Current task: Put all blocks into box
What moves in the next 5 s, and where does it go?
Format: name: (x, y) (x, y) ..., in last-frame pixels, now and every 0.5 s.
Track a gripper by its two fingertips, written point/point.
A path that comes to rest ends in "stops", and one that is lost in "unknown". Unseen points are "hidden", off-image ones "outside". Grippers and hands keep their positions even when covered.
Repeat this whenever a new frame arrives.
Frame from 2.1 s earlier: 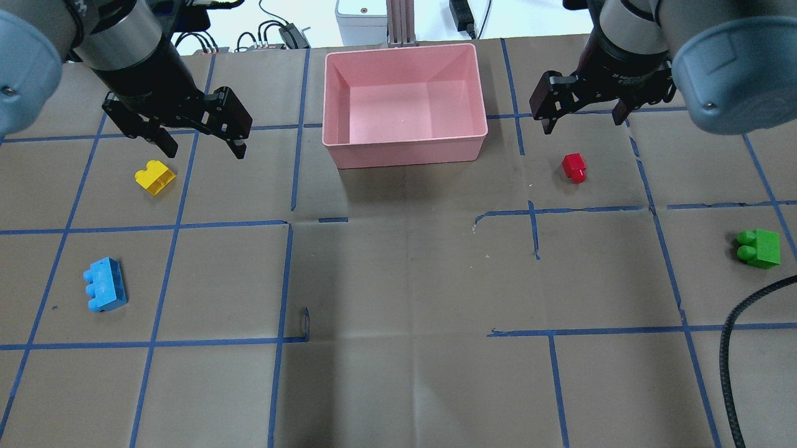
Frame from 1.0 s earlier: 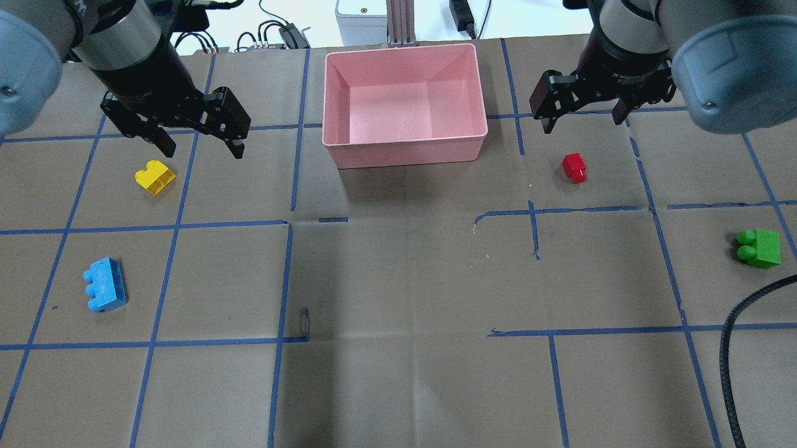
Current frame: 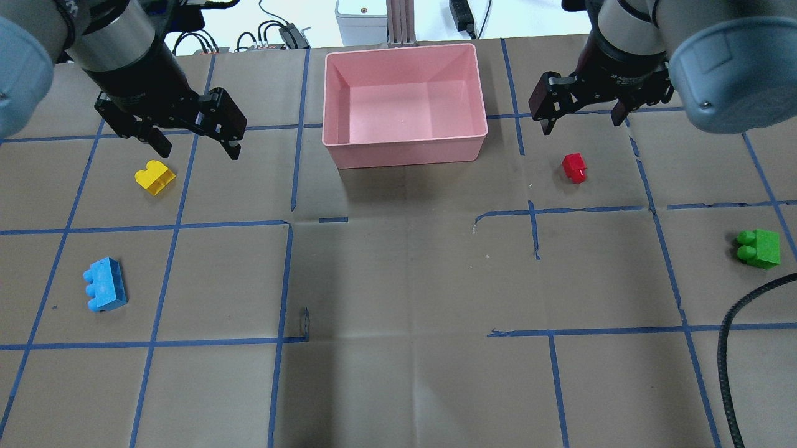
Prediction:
robot's left gripper: (173, 153)/(235, 154) (129, 151)/(193, 146) (27, 169)/(90, 156) outside/(23, 199) outside/(8, 232) outside/(41, 250) (40, 287)/(86, 263) (65, 288)/(107, 265) (79, 291)/(120, 268) (87, 295)/(125, 274) (92, 293)/(119, 279)
robot's right gripper: (546, 130)/(610, 122) (546, 130)/(609, 123) (549, 131)/(612, 124) (564, 129)/(627, 121) (580, 161)/(640, 146) (678, 161)/(733, 142) (777, 196)/outside (766, 231)/outside (752, 242)/outside (751, 244)/outside (745, 247)/(795, 251)

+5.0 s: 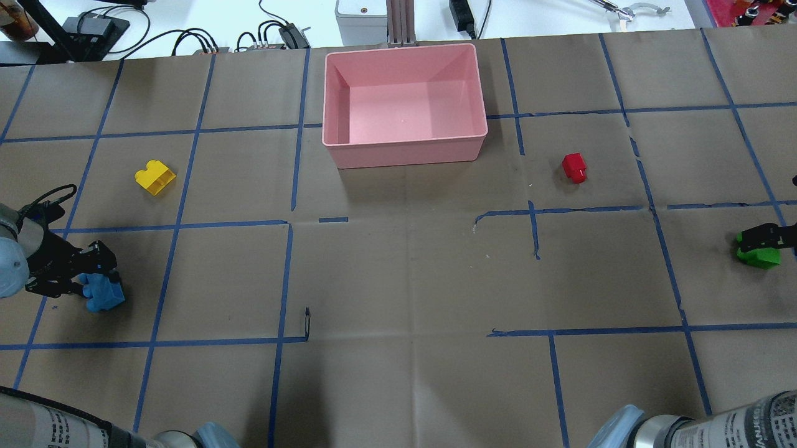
blue block: (101, 289) (65, 253) (17, 201) (99, 140) (269, 84) (368, 82) (375, 98) (372, 117) stops
green block: (758, 248) (762, 248) (767, 249) (779, 239) (778, 177) (714, 119) (624, 102) (589, 92) (511, 64) (455, 57) (417, 60)
robot's left gripper: (92, 293)/(118, 278) (58, 272)/(88, 259) (1, 209)/(38, 199) (82, 138)/(118, 135) (255, 83)/(288, 81) (357, 86)/(387, 83) (357, 92)/(388, 91) (320, 65)/(367, 62) (214, 41)/(270, 39) (97, 63)/(149, 68) (34, 85)/(69, 105)
robot's right gripper: (745, 247)/(795, 251) (741, 248)/(790, 252) (748, 249)/(781, 252) (758, 240)/(792, 242) (764, 186)/outside (693, 128)/(725, 118) (608, 120)/(633, 107) (576, 109)/(601, 94) (498, 82)/(519, 64) (426, 76)/(446, 60) (407, 68)/(430, 51)

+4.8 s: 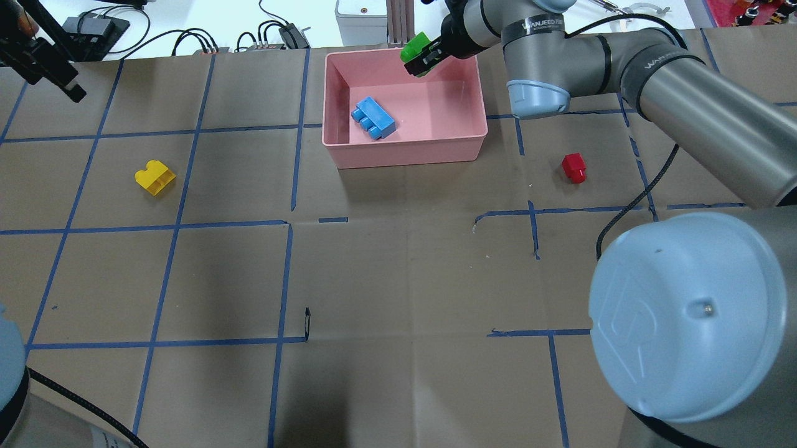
green block: (417, 52) (418, 78) (419, 104) (420, 115) stops
yellow block: (154, 177) (154, 177) (154, 177) (154, 177) (154, 177) (154, 177) (154, 176) (148, 166) (146, 108) (232, 76) (328, 80)
red block: (574, 167) (574, 167) (574, 167) (574, 167) (574, 167) (574, 167) (574, 167) (576, 168) (580, 155) (582, 105) (524, 73)
robot's left gripper: (40, 82)/(80, 98) (54, 94)/(83, 115) (101, 127)/(126, 145) (127, 154)/(153, 173) (138, 163)/(164, 182) (152, 169)/(174, 185) (155, 170)/(171, 182) (146, 160)/(163, 172) (137, 105)/(158, 116) (216, 70)/(243, 73) (330, 79)/(358, 74)
robot's right gripper: (409, 69)/(429, 54) (407, 68)/(438, 44) (479, 53)/(514, 35) (557, 89)/(601, 74) (557, 141)/(599, 131) (564, 167)/(604, 159) (562, 172)/(601, 165) (562, 172)/(595, 167) (569, 166)/(584, 163) (575, 110)/(592, 106) (510, 71)/(526, 68)

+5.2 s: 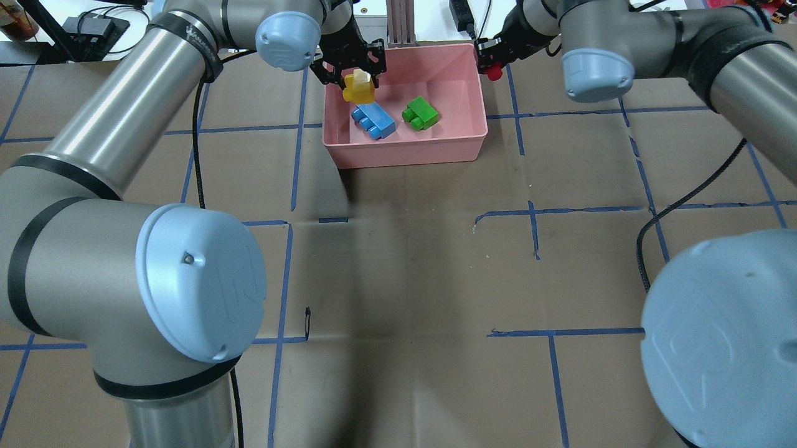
yellow block: (359, 86) (346, 119) (341, 132) stops
red block: (492, 67) (453, 73) (421, 115) (410, 142) stops
robot's left gripper: (345, 88)/(373, 82) (331, 90)/(372, 80) (258, 73)/(304, 61) (195, 111)/(247, 97) (174, 125)/(236, 112) (169, 125)/(233, 112) (172, 133)/(235, 121) stops
robot's right gripper: (479, 70)/(495, 67) (439, 76)/(456, 75) (419, 72)/(458, 72) (422, 71)/(461, 72) (442, 53)/(482, 48) (489, 67)/(535, 58) (547, 104)/(605, 88) (532, 185)/(598, 175) (537, 238)/(603, 230) stops

